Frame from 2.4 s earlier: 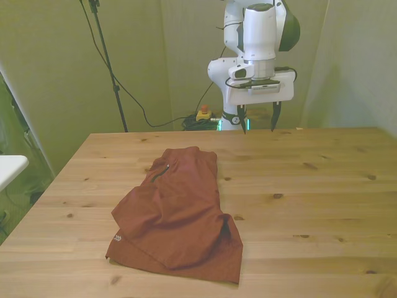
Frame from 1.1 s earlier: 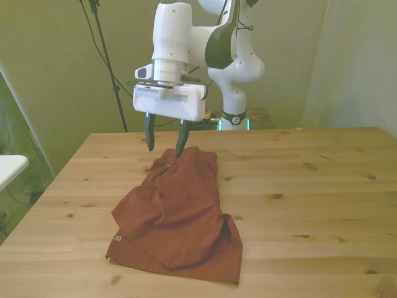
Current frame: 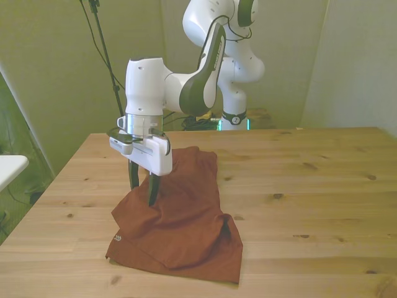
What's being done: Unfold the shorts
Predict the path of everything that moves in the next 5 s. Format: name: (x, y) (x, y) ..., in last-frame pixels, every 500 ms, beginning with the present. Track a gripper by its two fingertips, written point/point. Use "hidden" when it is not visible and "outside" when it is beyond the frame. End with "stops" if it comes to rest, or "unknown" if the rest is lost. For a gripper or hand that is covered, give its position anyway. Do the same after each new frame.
rust-brown shorts: (179, 220) (179, 220) (180, 221) (184, 222) (191, 224) (201, 226) (211, 228) (215, 228) stops
gripper: (136, 192)/(152, 204) (140, 196)/(149, 202) (148, 199)/(151, 200) (195, 167)/(195, 167) (266, 172)/(266, 172) (298, 186)/(298, 186) (324, 205)/(324, 205) (325, 214)/(328, 215) (313, 185)/(328, 193) (223, 153)/(252, 165) (206, 174)/(238, 177)

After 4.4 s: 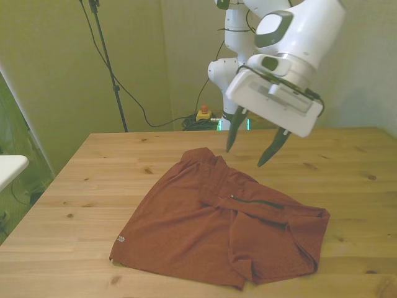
rust-brown shorts: (215, 228) (215, 228) (215, 228) (215, 228) (215, 228) (215, 228) (215, 229) (215, 231) (224, 226) (236, 219) (241, 210)
gripper: (237, 150)/(262, 162) (211, 170)/(243, 174) (201, 191)/(231, 189) (198, 194)/(227, 192) (193, 195)/(222, 193) (193, 201)/(223, 199) (199, 205)/(221, 203) (210, 204)/(218, 203) (244, 178)/(245, 178) (280, 158)/(280, 158) (282, 152)/(282, 152)

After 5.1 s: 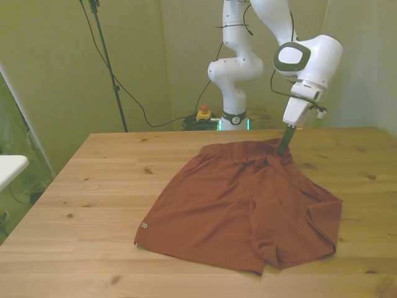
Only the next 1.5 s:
gripper: (281, 152)/(281, 152) (285, 152)/(286, 152) (296, 140)/(298, 139) (271, 134)/(286, 133)

